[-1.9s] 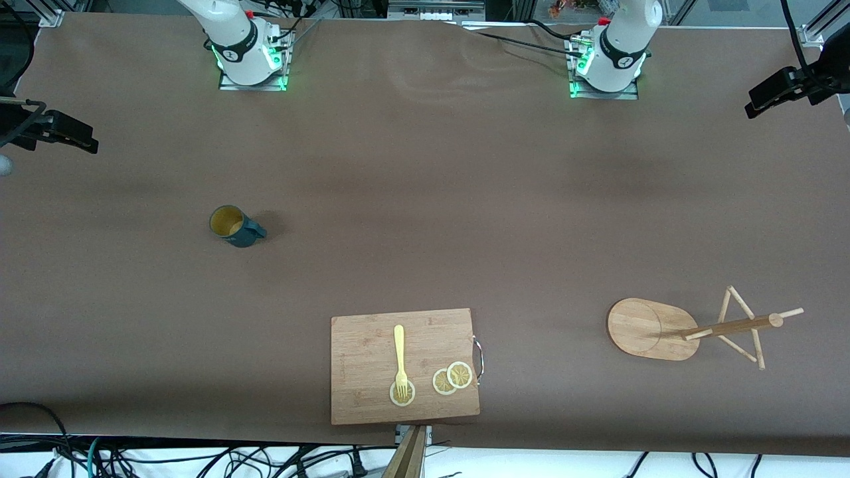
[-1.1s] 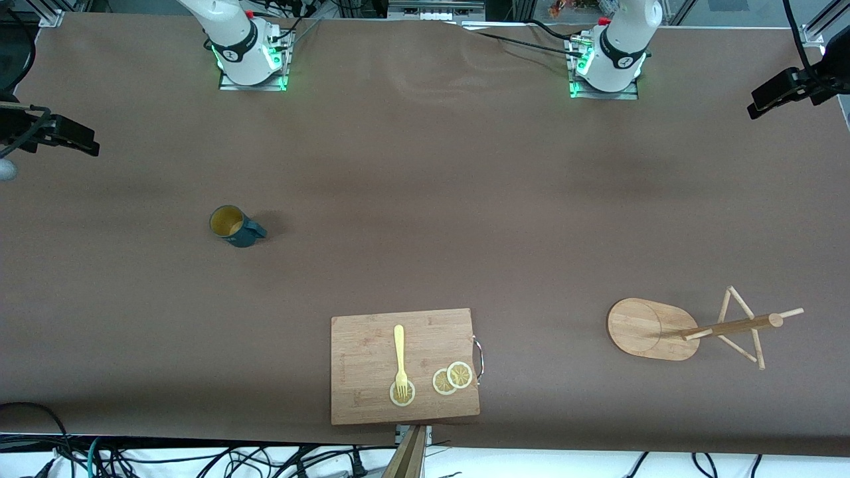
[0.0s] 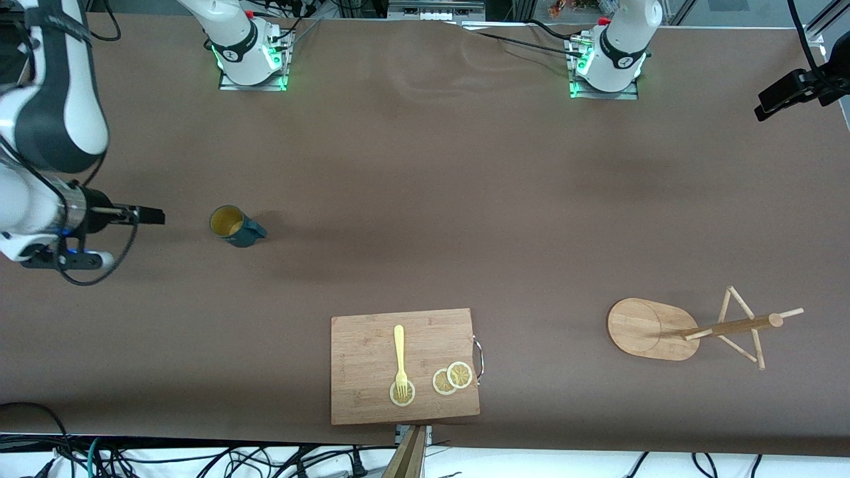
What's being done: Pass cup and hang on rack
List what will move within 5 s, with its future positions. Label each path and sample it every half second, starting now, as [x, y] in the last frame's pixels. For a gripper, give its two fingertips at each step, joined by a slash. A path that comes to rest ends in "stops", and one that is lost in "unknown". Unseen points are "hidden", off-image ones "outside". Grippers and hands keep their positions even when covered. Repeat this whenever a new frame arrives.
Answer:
teal mug with yellow inside: [236, 226] [236, 226] [236, 226] [236, 226] [237, 227] [240, 234] [293, 242] [372, 227] [451, 212] [476, 202] [483, 193]
robot's left gripper: [759, 115]/[817, 100] [761, 115]/[819, 100] [758, 115]/[816, 101] [752, 114]/[811, 101] [753, 119]/[811, 106] [756, 125]/[814, 112] [751, 129]/[808, 116] [719, 132]/[771, 122] [695, 138]/[743, 130] [671, 141]/[715, 137] [683, 146]/[717, 153]
robot's right gripper: [115, 216]/[159, 218] [161, 232]/[200, 233] [182, 226]/[218, 227] [189, 224]/[224, 225] [206, 224]/[217, 224] [212, 231]/[214, 231] [269, 237]/[270, 237] [370, 221]/[372, 222] [429, 206]/[431, 206] [457, 194]/[458, 195] [467, 185]/[470, 185]

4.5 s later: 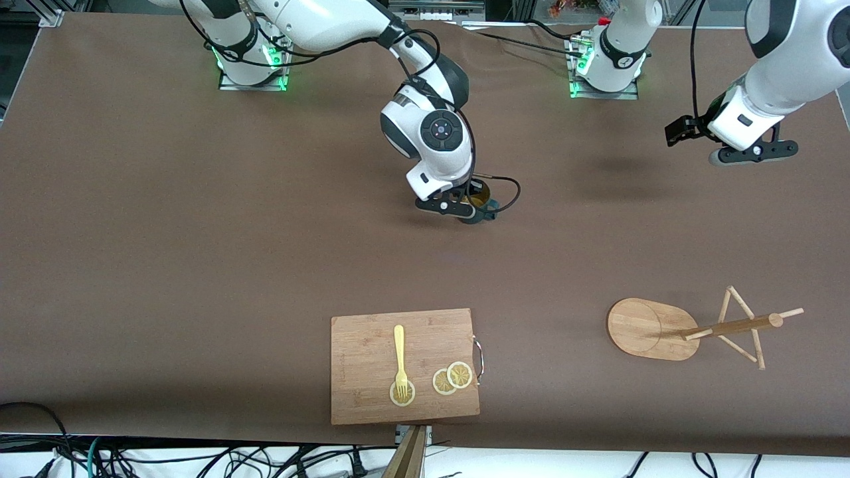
robot's left gripper: [670, 142]/[714, 137] [685, 145]/[718, 154] [676, 150]/[694, 176] [636, 150]/[646, 185] [581, 151]/[584, 186] [539, 161]/[542, 195] [510, 168]/[511, 202] [497, 180]/[498, 214] [497, 187]/[499, 219] [494, 190]/[495, 216] [491, 196]/[492, 208]
robot's right gripper: [457, 194]/[458, 194] [466, 184]/[471, 184] [449, 187]/[481, 190] [377, 200]/[420, 200] [239, 217]/[288, 216] [91, 202]/[146, 201] [8, 153]/[68, 159] [13, 146]/[71, 148] stops

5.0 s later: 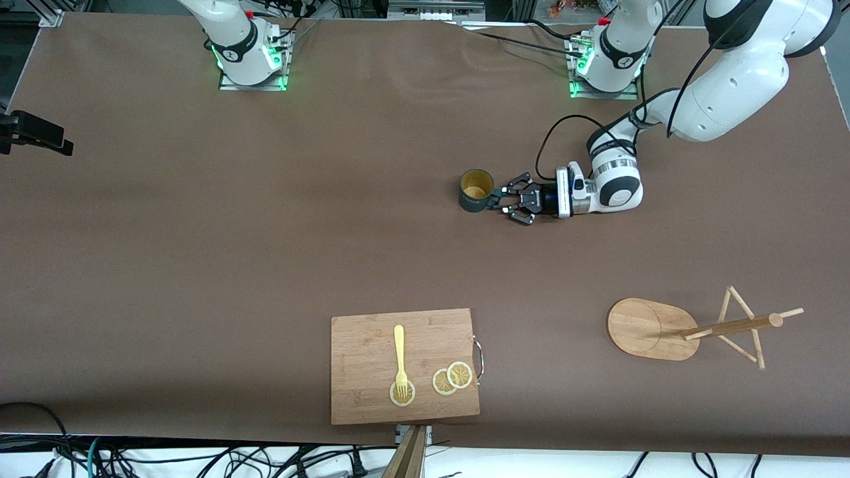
teal mug with yellow inside: [477, 190] [478, 191] [500, 204] [554, 202] [615, 196] [676, 190] [707, 210] [719, 236] [723, 258] [720, 273] [721, 283]
robot's left gripper: [491, 196]/[492, 208] [491, 199]/[492, 206] [510, 211]/[511, 219] [563, 209]/[563, 217] [633, 192]/[633, 200] [684, 190]/[683, 197] [716, 201]/[712, 206] [730, 221]/[726, 223] [730, 240]/[725, 241] [731, 256]/[725, 255] [735, 267]/[729, 266]

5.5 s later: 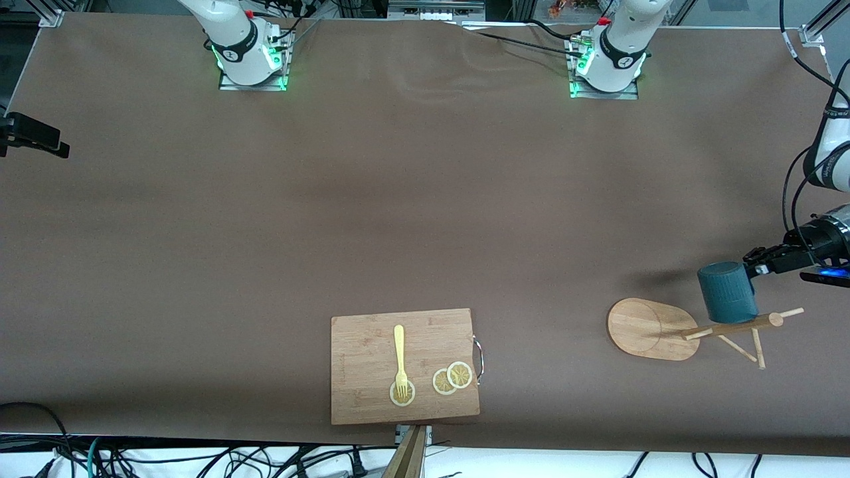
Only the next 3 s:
robot's left gripper: [742, 275]/[734, 273] [773, 278]/[747, 273] [824, 236]/[823, 237] outside [763, 144]/[811, 137] [733, 133]/[786, 129] [723, 128]/[775, 125]

